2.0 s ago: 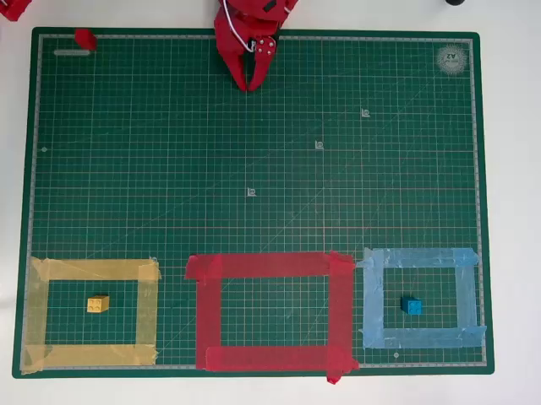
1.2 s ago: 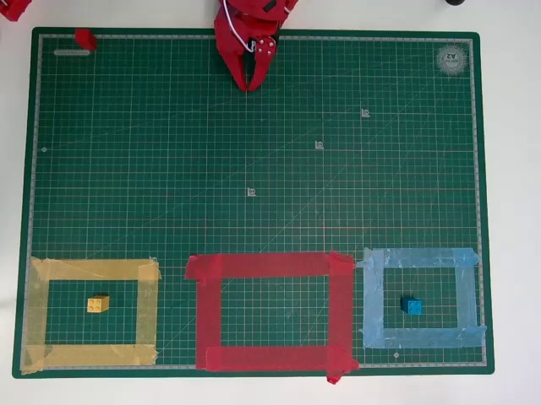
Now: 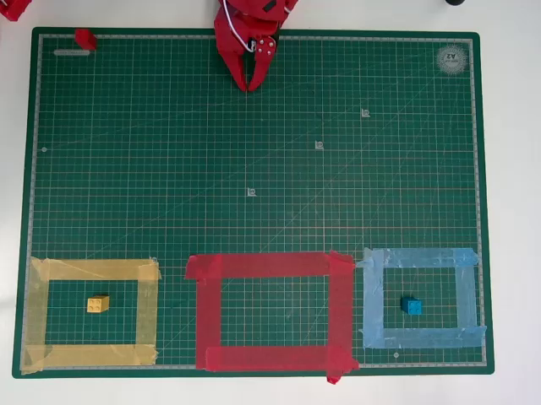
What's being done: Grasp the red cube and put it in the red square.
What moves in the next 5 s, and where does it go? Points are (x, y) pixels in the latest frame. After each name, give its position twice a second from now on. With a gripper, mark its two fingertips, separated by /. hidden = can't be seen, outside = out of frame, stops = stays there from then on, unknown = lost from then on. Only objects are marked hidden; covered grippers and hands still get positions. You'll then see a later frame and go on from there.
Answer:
gripper: (246, 91)/(247, 91) (246, 91)/(247, 91) (245, 88)/(246, 88) (183, 72)/(184, 73) (132, 81)/(133, 82) (136, 104)/(137, 104) (116, 73)/(117, 73) (88, 73)/(89, 74) (80, 61)/(96, 62) (75, 59)/(101, 62) (75, 56)/(100, 60)

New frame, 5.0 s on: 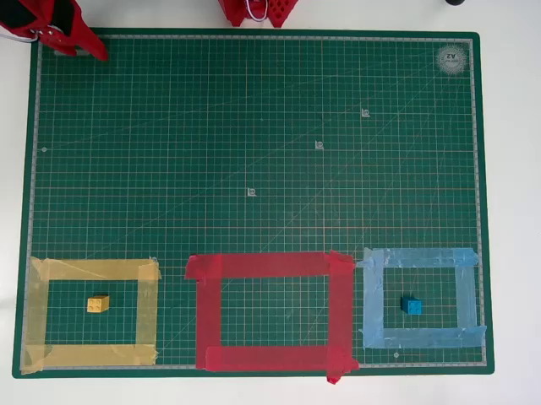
gripper: (75, 56)/(100, 60) (83, 64)/(107, 67) (78, 63)/(110, 68) (73, 65)/(106, 71) (71, 60)/(103, 65) (70, 57)/(102, 62) (68, 48)/(101, 53) (67, 41)/(99, 46) (66, 39)/(99, 43) (72, 40)/(104, 44) (72, 40)/(103, 44)

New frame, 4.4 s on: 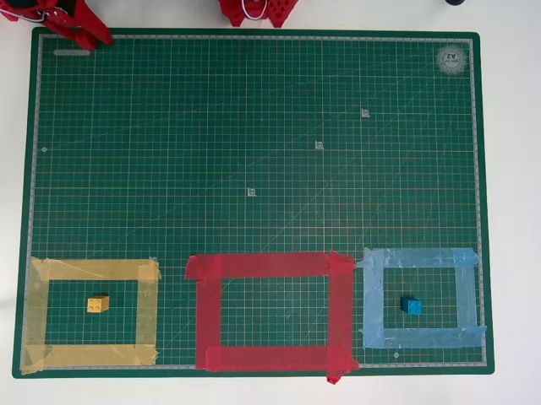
red cube: (85, 39) (85, 39) (85, 39) (81, 38) (77, 37) (78, 93) hidden hidden hidden hidden hidden
gripper: (72, 40)/(104, 44) (72, 40)/(104, 44) (72, 40)/(90, 42) (72, 40)/(83, 41) (71, 39)/(81, 41) (64, 86)/(75, 88) (143, 206)/(153, 208) (230, 256)/(241, 260) (251, 263)/(256, 272) (253, 259)/(256, 269) (253, 266)/(256, 276)

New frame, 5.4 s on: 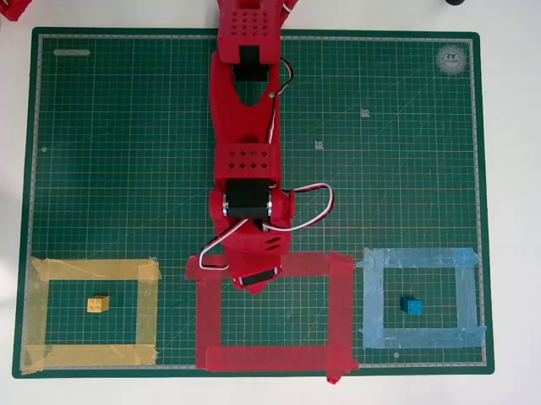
gripper: (250, 276)/(253, 286) (250, 276)/(253, 287) (250, 276)/(253, 289) (249, 279)/(254, 296) (243, 292)/(248, 310) (240, 308)/(245, 328) (204, 306)/(206, 307) (215, 275)/(216, 275) (236, 267)/(236, 267) (238, 274)/(239, 274) (248, 277)/(249, 277)

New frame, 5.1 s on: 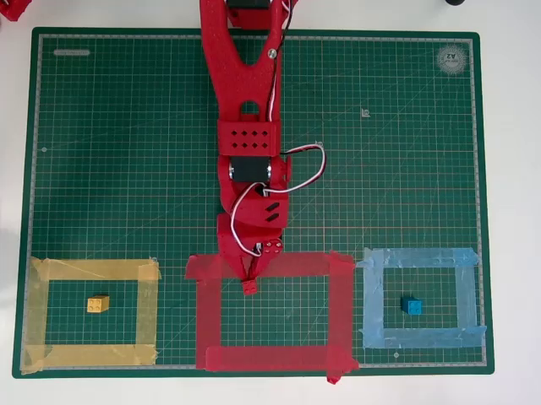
red cube: (249, 285) (250, 293) (251, 296) (252, 300) (253, 301) (253, 304) (253, 307) (253, 308) (254, 310) stops
gripper: (248, 279)/(249, 279) (248, 286)/(249, 286) (246, 290)/(247, 290) (255, 292)/(256, 292) (255, 293)/(256, 293) (255, 296)/(256, 296) (255, 301)/(256, 301) (249, 304)/(250, 304) (249, 304)/(250, 304) (254, 309)/(255, 309) (259, 306)/(260, 306)

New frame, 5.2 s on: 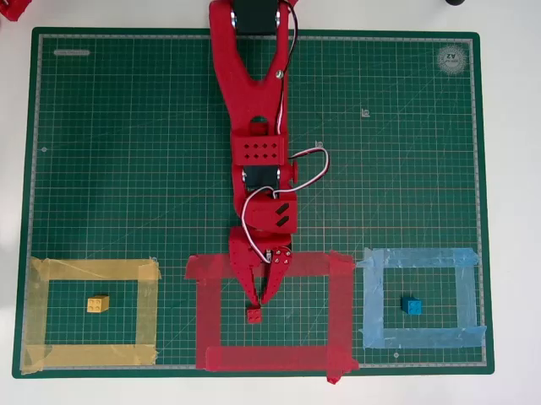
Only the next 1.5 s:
gripper: (259, 306)/(260, 306) (242, 258)/(243, 258) (245, 130)/(246, 130) (244, 111)/(245, 112)

